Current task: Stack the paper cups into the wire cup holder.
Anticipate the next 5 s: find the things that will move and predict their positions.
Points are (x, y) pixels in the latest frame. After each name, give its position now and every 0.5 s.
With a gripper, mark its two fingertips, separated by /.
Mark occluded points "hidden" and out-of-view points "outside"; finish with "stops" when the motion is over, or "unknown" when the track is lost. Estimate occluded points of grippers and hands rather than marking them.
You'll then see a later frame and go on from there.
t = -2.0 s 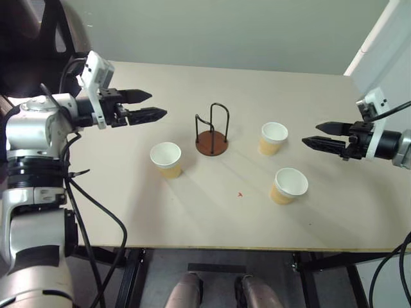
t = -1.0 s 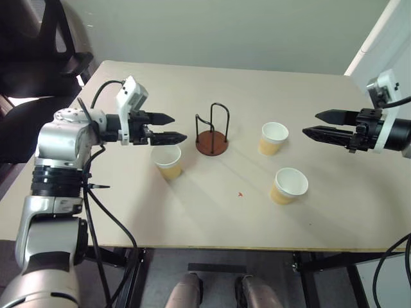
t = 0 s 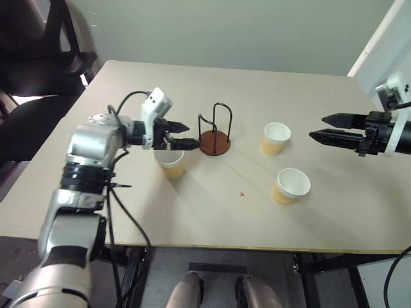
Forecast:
wire cup holder with wooden base: (215, 133) (213, 133) (215, 133) (216, 133) (220, 134) (233, 141) (244, 167) (244, 176) (243, 179) stops
yellow paper cup: (170, 160) (169, 160) (171, 160) (172, 160) (173, 160) (175, 158) (179, 158) (180, 158) (180, 158) (180, 158) (176, 159)
left gripper: (189, 129)/(201, 144) (203, 123)/(216, 137) (211, 125)/(224, 140) (217, 129)/(229, 140) (226, 132)/(231, 136) (236, 138)/(239, 142) (245, 165)/(247, 170) (243, 176)/(243, 185) (237, 173)/(232, 191) (231, 155)/(222, 183) (206, 115)/(207, 144)
right gripper: (321, 119)/(309, 134) (319, 122)/(307, 137) (315, 126)/(304, 142) (308, 132)/(299, 150) (309, 134)/(300, 153) (315, 140)/(306, 160) (333, 148)/(322, 170) (330, 149)/(320, 172) (326, 147)/(315, 170) (319, 144)/(310, 167) (309, 129)/(299, 152)

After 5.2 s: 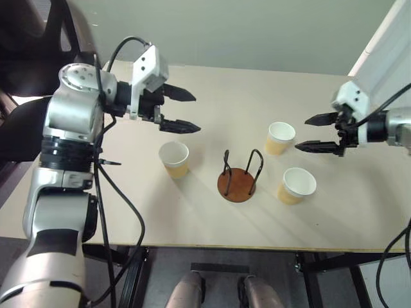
yellow paper cup: (279, 138) (279, 137) (278, 137) (278, 125) (256, 122) (242, 134) (240, 146) (244, 146) (249, 148) (242, 158) (236, 169)
left gripper: (196, 99)/(201, 129) (195, 104)/(200, 133) (193, 105)/(198, 134) (193, 113)/(195, 143) (194, 110)/(195, 140) (195, 107)/(196, 137) (195, 108)/(196, 138) (195, 109)/(196, 138) (195, 110)/(195, 140) (191, 116)/(190, 147) (188, 121)/(185, 154)
right gripper: (304, 123)/(295, 146) (291, 128)/(285, 152) (281, 132)/(278, 153) (284, 121)/(282, 129) (266, 118)/(263, 125) (253, 130)/(250, 138) (251, 144)/(249, 151) (258, 146)/(255, 153) (264, 143)/(261, 151) (266, 128)/(264, 146) (268, 113)/(267, 140)

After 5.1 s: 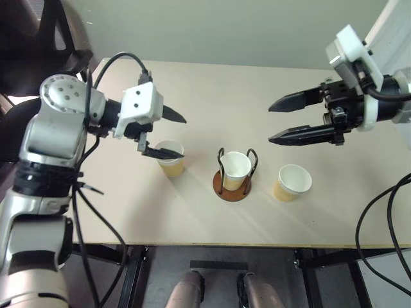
yellow paper cup: (170, 159) (170, 157) (171, 154) (177, 152) (199, 137) (225, 124) (235, 140) (236, 144) (236, 150) (236, 156) (236, 160)
left gripper: (187, 122)/(184, 156) (172, 143)/(169, 173) (171, 150)/(169, 173) (180, 150)/(181, 164) (197, 136)/(202, 146) (221, 120)/(227, 132) (232, 136)/(236, 148) (234, 142)/(236, 153) (222, 130)/(222, 149) (209, 119)/(208, 144) (197, 107)/(195, 140)
right gripper: (268, 110)/(268, 139) (274, 117)/(275, 146) (274, 121)/(276, 149) (278, 125)/(279, 153) (284, 127)/(286, 156) (289, 128)/(290, 157) (292, 132)/(292, 160) (294, 131)/(293, 160) (294, 145)/(294, 173) (295, 160)/(295, 187) (294, 173)/(295, 198)

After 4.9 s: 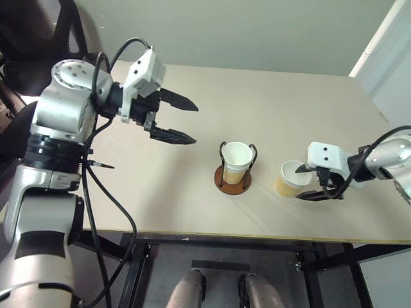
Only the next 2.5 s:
yellow paper cup: (294, 178) (293, 167) (280, 142) (250, 123) (235, 135) (236, 143)
left gripper: (198, 110)/(196, 141) (189, 106)/(188, 139) (182, 109)/(181, 141) (180, 113)/(178, 144) (177, 107)/(176, 139) (178, 99)/(177, 132)
right gripper: (295, 171)/(295, 197) (296, 166)/(293, 182) (286, 145)/(281, 155) (257, 128)/(253, 139) (241, 139)/(239, 150) (243, 148)/(241, 158)

